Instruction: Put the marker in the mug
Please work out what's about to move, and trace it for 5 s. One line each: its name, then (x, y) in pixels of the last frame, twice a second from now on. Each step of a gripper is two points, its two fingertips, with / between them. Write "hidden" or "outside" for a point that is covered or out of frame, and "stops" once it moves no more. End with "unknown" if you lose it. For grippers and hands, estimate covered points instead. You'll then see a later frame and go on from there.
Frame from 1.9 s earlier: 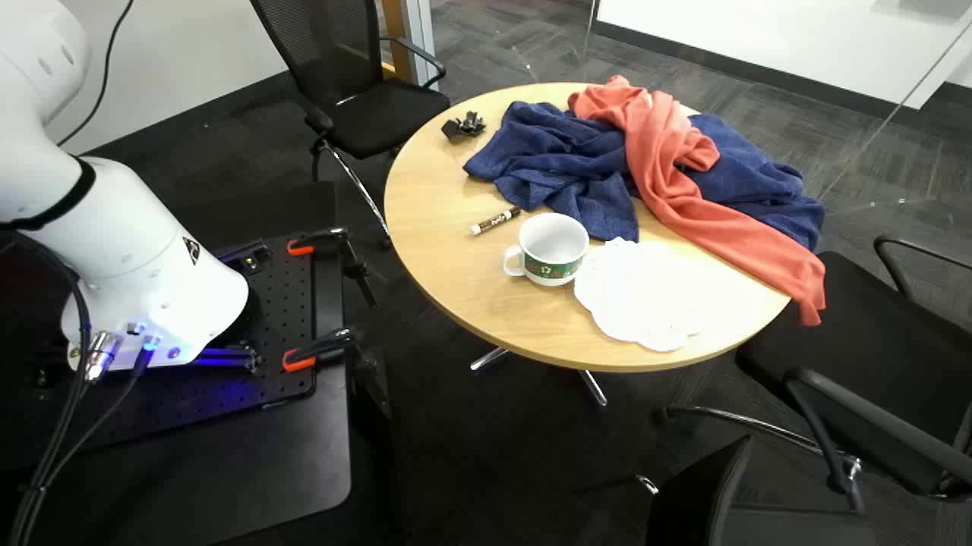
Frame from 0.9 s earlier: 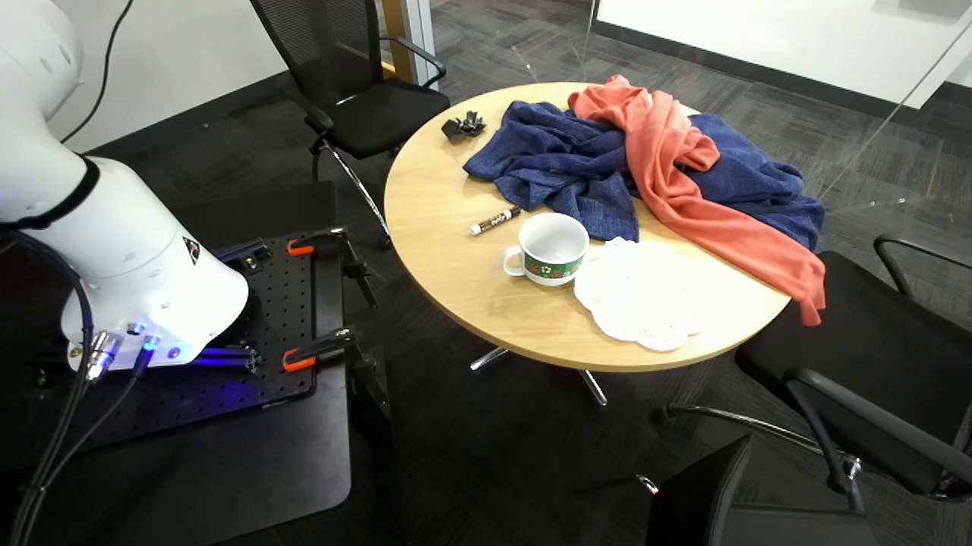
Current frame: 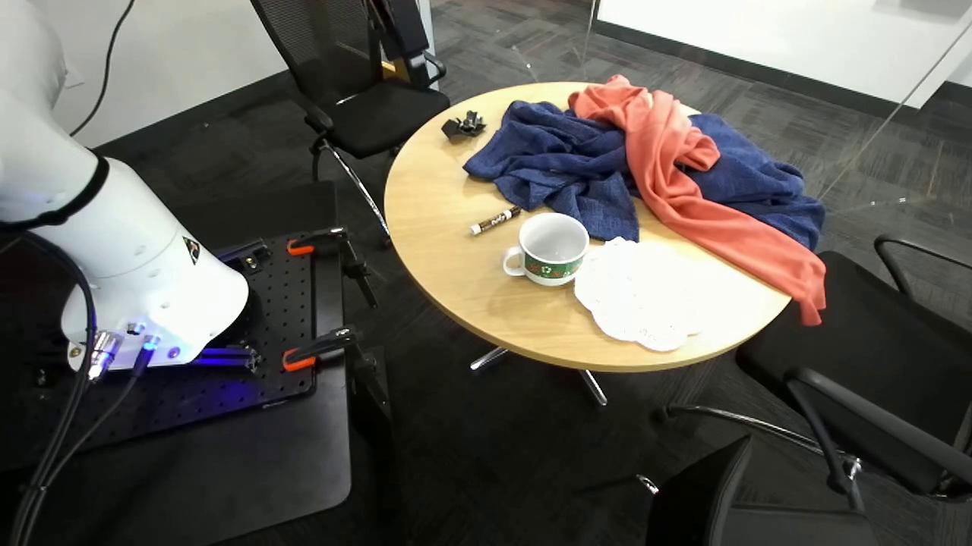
gripper: (424, 82)/(398, 59) (435, 106)/(408, 83) (438, 109)/(411, 86) (457, 132)/(429, 108) (470, 157)/(441, 135) (487, 180)/(460, 158) (503, 204)/(477, 181) (507, 218)/(482, 194) (508, 223)/(484, 200) (501, 222)/(490, 212) (503, 213)/(498, 208)

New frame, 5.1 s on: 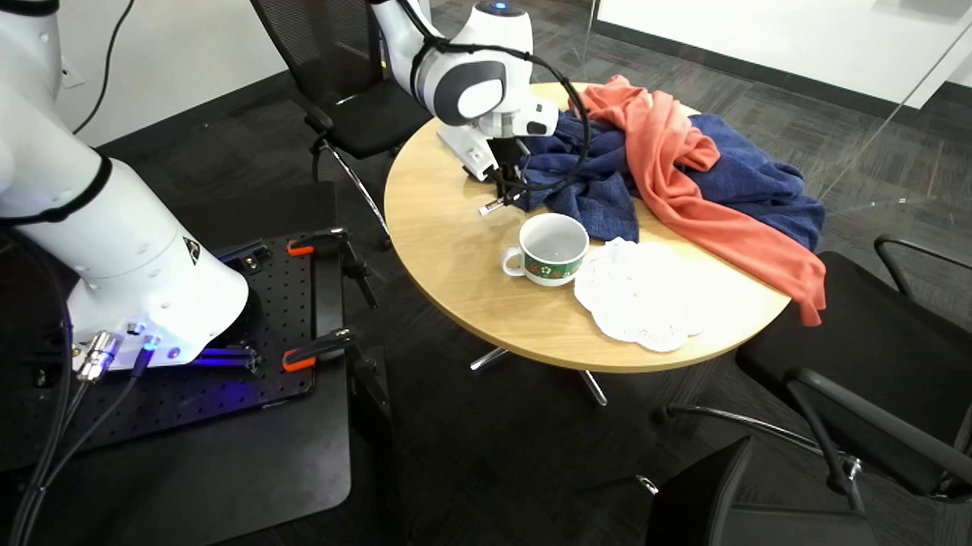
black and white marker: (504, 202) (516, 155) (512, 120) (535, 133) (557, 146) (576, 160) (588, 176) (590, 191) (585, 208) (575, 224) (565, 238)
gripper: (508, 203)/(503, 199) (524, 157)/(519, 152) (517, 123)/(512, 117) (528, 134)/(523, 128) (561, 151)/(557, 146) (583, 155)/(581, 150) (588, 175)/(589, 171) (588, 192)/(591, 188) (582, 210)/(586, 207) (573, 225)/(577, 221) (565, 233)/(570, 228)

